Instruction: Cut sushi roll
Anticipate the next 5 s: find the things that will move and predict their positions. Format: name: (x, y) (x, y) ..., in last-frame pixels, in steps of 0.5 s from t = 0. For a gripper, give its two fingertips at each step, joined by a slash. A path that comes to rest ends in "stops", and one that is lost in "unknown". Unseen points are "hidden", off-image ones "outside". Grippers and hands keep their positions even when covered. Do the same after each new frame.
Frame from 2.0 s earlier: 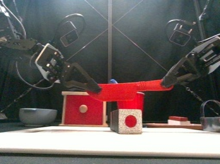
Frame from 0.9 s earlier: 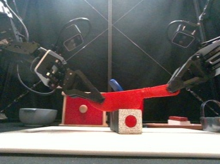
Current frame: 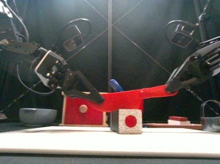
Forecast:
red plastic knife: (132, 99) (130, 108) (129, 116) (129, 107) (130, 96) (131, 96) (132, 99) (132, 109) (133, 113) (133, 104) (135, 94)
robot's left gripper: (101, 99)/(101, 98) (102, 104)/(101, 103) (98, 118)/(97, 119) (98, 103)/(98, 103) (100, 92)/(99, 91) (100, 95)/(98, 94) (98, 102)/(96, 101) (96, 108)/(94, 108) (94, 118)/(92, 118) (95, 100)/(92, 99) (97, 87)/(94, 85)
robot's right gripper: (169, 84)/(168, 85) (170, 89)/(169, 89) (170, 105)/(169, 105) (166, 96)/(165, 97) (174, 81)/(173, 82) (176, 80)/(174, 81) (174, 82)/(173, 83) (178, 93)/(177, 94) (184, 108)/(182, 108) (182, 97)/(181, 97) (185, 83)/(184, 84)

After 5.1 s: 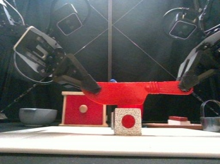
red plastic knife: (135, 92) (136, 94) (137, 95) (136, 94) (135, 94) (135, 95) (135, 96) (135, 95) (135, 95) (136, 103) (141, 120)
robot's left gripper: (97, 86)/(94, 84) (96, 89)/(93, 88) (97, 89)/(93, 88) (99, 87)/(96, 85) (99, 89)/(96, 88) (98, 91)/(95, 90) (98, 91)/(95, 90) (98, 90)/(95, 89) (98, 88)/(95, 87) (97, 97)/(94, 96) (92, 118)/(87, 119)
robot's right gripper: (187, 81)/(186, 82) (192, 82)/(190, 83) (192, 83)/(190, 83) (191, 82)/(189, 83) (188, 82)/(187, 83) (188, 82)/(186, 83) (188, 82)/(187, 83) (188, 82)/(187, 83) (189, 84)/(188, 84) (192, 92)/(190, 92) (205, 112)/(203, 112)

